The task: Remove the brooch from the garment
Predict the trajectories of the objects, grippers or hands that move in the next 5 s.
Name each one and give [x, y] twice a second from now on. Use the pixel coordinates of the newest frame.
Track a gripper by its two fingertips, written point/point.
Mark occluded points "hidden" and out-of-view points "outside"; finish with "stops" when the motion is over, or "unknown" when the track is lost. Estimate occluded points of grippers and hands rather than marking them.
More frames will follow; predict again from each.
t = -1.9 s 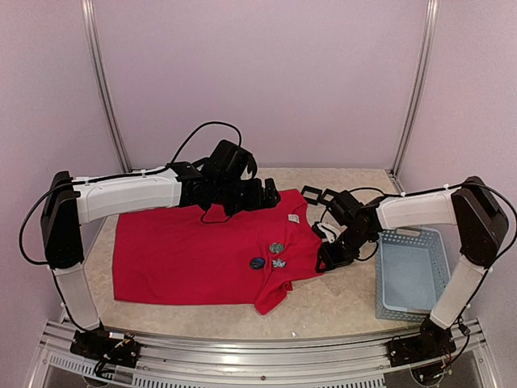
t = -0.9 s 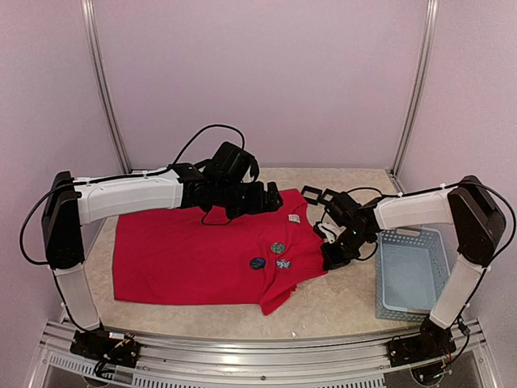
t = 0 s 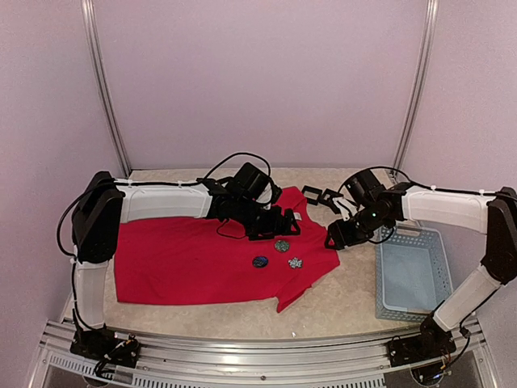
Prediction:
sparkly leaf-shaped brooch: [295, 263] [295, 263] [295, 263] [294, 263] [290, 262] [290, 262] [290, 262] [291, 252] [291, 244] stops
round dark blue badge: [260, 261] [260, 261] [260, 261] [260, 261] [260, 261] [260, 261] [260, 261] [264, 254] [267, 248] stops
round green badge: [282, 246] [282, 246] [282, 246] hidden hidden hidden [283, 246] [284, 238] [285, 232] [285, 232] hidden
robot's left gripper: [274, 237]/[299, 233] [280, 249]/[299, 245] [281, 251]/[298, 247] [279, 259]/[295, 255] [278, 261]/[293, 257] [281, 262]/[289, 260] [281, 263]/[281, 262] [282, 250]/[283, 250] [287, 241]/[287, 241] stops
robot's right gripper: [326, 245]/[340, 242] [311, 250]/[318, 250] [301, 259]/[308, 258] [300, 261]/[305, 260] [295, 261]/[299, 260] [293, 261]/[297, 261] [295, 257]/[302, 256] [303, 242]/[315, 239] [301, 243]/[313, 239] [294, 248]/[304, 244] [286, 245]/[296, 242]

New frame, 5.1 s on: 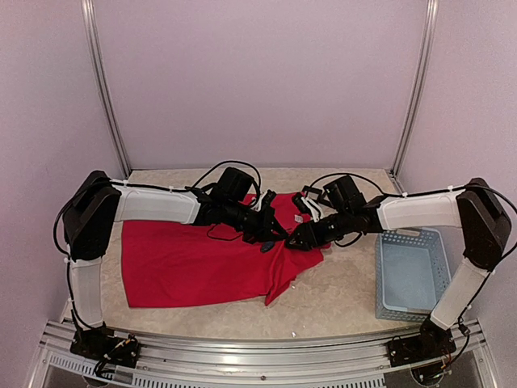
sparkly leaf-shaped brooch: [291, 242] hidden [291, 239] [290, 239] hidden hidden hidden hidden hidden [305, 239] [306, 245]
round dark blue badge: [267, 246] [267, 245] [268, 245] [268, 243] [269, 242] [269, 241] [270, 241] [270, 241] [271, 248] [272, 256] [273, 263]
robot's left gripper: [287, 237]/[287, 237] [287, 236]/[287, 236] [286, 235]/[287, 235] [286, 233]/[287, 233] [287, 232]/[288, 232] [288, 230]/[288, 230] [287, 228]/[287, 227] [286, 228]/[286, 228] [283, 229]/[285, 227] [269, 238]/[289, 230] [286, 239]/[304, 236]
robot's right gripper: [285, 245]/[295, 242] [281, 244]/[292, 240] [288, 230]/[302, 224] [293, 236]/[303, 232] [288, 244]/[300, 240] [281, 241]/[293, 237] [283, 236]/[289, 235] [288, 235]/[290, 234] [292, 228]/[293, 228] [304, 249]/[305, 248] [303, 255]/[303, 255]

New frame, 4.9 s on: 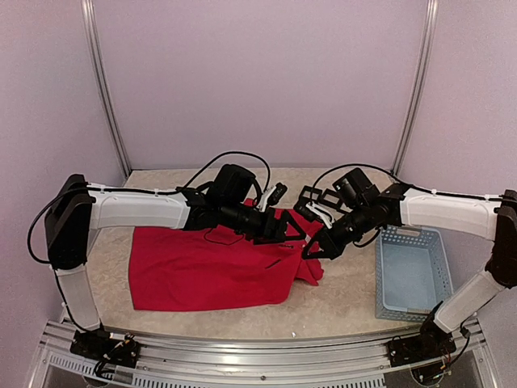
sparkly leaf-shaped brooch: [305, 246] [306, 244] [306, 245] [306, 246] [308, 253] [300, 242] [297, 231] [296, 229] [295, 229] [297, 225] [303, 216]
round dark blue badge: [273, 264] [272, 260] [272, 261] [272, 262] [273, 264] [269, 261] [265, 252] [264, 249] [264, 250] [265, 247] [269, 238]
robot's left gripper: [285, 240]/[304, 237] [292, 242]/[302, 240] [294, 247]/[301, 246] [297, 248]/[301, 248] [301, 249]/[301, 249] [293, 244]/[293, 244] [289, 229]/[290, 228] [289, 229]/[290, 228] [289, 229]/[290, 229] [284, 232]/[296, 227] [279, 222]/[296, 217]
robot's right gripper: [303, 255]/[303, 255] [303, 253]/[303, 252] [303, 253]/[304, 252] [303, 253]/[303, 253] [305, 252]/[307, 250] [311, 228]/[317, 224] [307, 231]/[311, 230] [303, 228]/[306, 228] [298, 229]/[299, 229] [299, 226]/[299, 226] [307, 215]/[307, 215]

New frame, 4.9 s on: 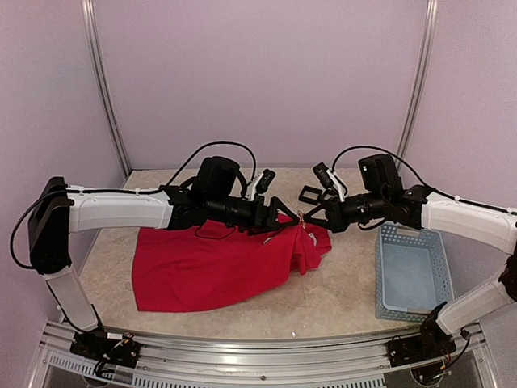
red shirt: [222, 255] [225, 253] [228, 252] [230, 252] stops
sparkly leaf-shaped brooch: [301, 217] [308, 210] [318, 209] [319, 207] [324, 195] [321, 195] [314, 187] [310, 186] [306, 191] stops
round dark blue badge: [267, 240] [274, 232] [284, 228] [286, 223] [290, 215] [288, 216] [284, 209] [280, 209] [277, 213] stops
robot's left gripper: [280, 227]/[298, 221] [287, 218]/[307, 214] [296, 222]/[304, 221] [282, 221]/[298, 217] [276, 201]/[292, 187] [285, 186]/[299, 172] [292, 189]/[303, 177] [298, 191]/[305, 185] [299, 184]/[303, 180] [299, 189]/[301, 187] [299, 190]/[300, 189]
robot's right gripper: [305, 218]/[305, 218] [310, 211]/[311, 211] [320, 210]/[321, 210] [323, 208]/[324, 208] [327, 198]/[327, 197] [323, 197]/[323, 196] [319, 186]/[320, 186] [313, 189]/[314, 189] [308, 195]/[308, 194] stops

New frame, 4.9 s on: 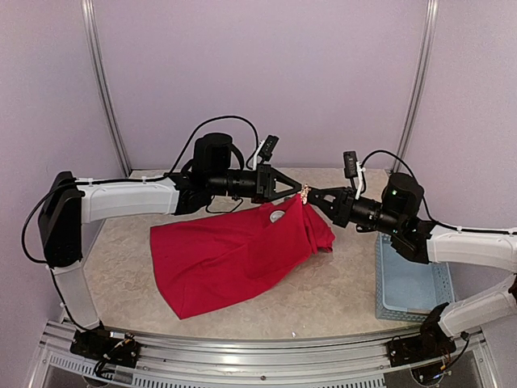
sparkly leaf-shaped brooch: [305, 193] [291, 187] [280, 190] [283, 206] [286, 217] [285, 220] [283, 223] [282, 224] [281, 226] [285, 222] [288, 218]
round dark blue badge: [277, 216] [265, 211] [256, 214] [258, 226] [260, 235] [260, 237] [259, 239] [259, 240] [258, 241] [261, 238] [263, 236]
robot's left gripper: [300, 189]/[300, 188] [288, 192]/[289, 192] [275, 186]/[275, 186] [276, 198]/[276, 198] [283, 212]/[283, 212] [283, 212]/[283, 212] [281, 216]/[281, 216] [280, 217]/[280, 217] [280, 219]/[280, 219] [285, 214]/[285, 214] [286, 212]/[286, 212]
robot's right gripper: [309, 194]/[310, 193] [315, 185]/[326, 181] [307, 202]/[315, 195] [298, 215]/[300, 210] [290, 213]/[290, 212] [290, 217]/[290, 217] [287, 222]/[287, 221] [287, 223]/[287, 222] [286, 225]/[285, 225] [283, 229]/[283, 229] [290, 224]/[289, 223]

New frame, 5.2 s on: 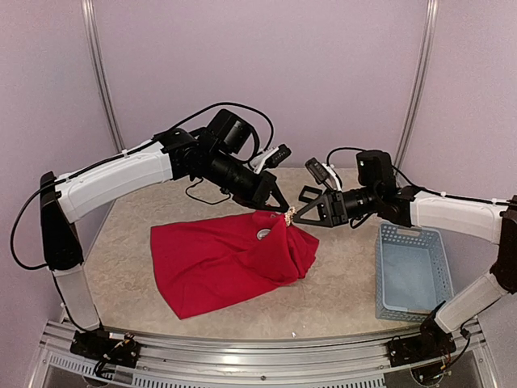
red shirt: [228, 259] [228, 258] [230, 254] [237, 248] [241, 251] [247, 250] [259, 243] [270, 237] [275, 233] stops
sparkly leaf-shaped brooch: [289, 215] [288, 214] [294, 200] [315, 178] [329, 186] [336, 185] [332, 161] [327, 137] [318, 128] [312, 127] [311, 133]
round dark blue badge: [263, 234] [262, 232] [265, 219] [281, 199] [297, 206] [307, 205] [302, 187] [297, 171] [290, 165] [286, 166] [285, 173]
robot's left gripper: [286, 209]/[287, 209] [285, 208]/[286, 208] [275, 201]/[297, 201] [274, 173]/[293, 163] [280, 182]/[300, 171] [290, 186]/[308, 174] [291, 185]/[310, 174] [289, 153]/[302, 147] [284, 119]/[292, 115] [290, 133]/[297, 131] [295, 150]/[300, 149]
robot's right gripper: [294, 218]/[294, 218] [294, 217]/[294, 217] [300, 199]/[300, 199] [314, 181]/[314, 180] [334, 208]/[334, 207] [342, 188]/[343, 187] [331, 165]/[332, 165] [329, 146]/[330, 145] [328, 117]/[328, 116] [314, 140]/[314, 140] [314, 140]/[314, 140]

